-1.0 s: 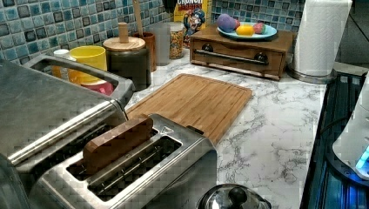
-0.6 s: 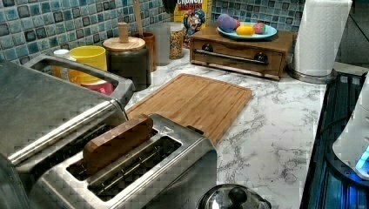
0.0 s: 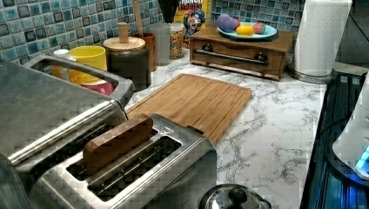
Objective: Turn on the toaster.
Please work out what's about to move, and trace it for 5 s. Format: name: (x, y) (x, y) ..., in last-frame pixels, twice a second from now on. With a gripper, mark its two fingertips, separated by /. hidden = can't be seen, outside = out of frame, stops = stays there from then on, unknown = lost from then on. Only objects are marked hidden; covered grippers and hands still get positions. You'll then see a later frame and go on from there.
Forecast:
brown toy bread slice: (119, 148) (119, 148) (119, 148) (119, 148) (119, 148) (119, 148) (119, 148) (119, 148) (119, 148) (119, 151) (120, 161)
black robot gripper: (170, 23)/(168, 22) (177, 42)/(175, 41) (183, 59)/(179, 58) (188, 76)/(184, 75) (199, 92)/(195, 91) (210, 107)/(206, 106) (208, 120)/(204, 118) (205, 124)/(201, 122) (199, 121)/(195, 119) (196, 133)/(193, 131) (196, 145)/(192, 143)

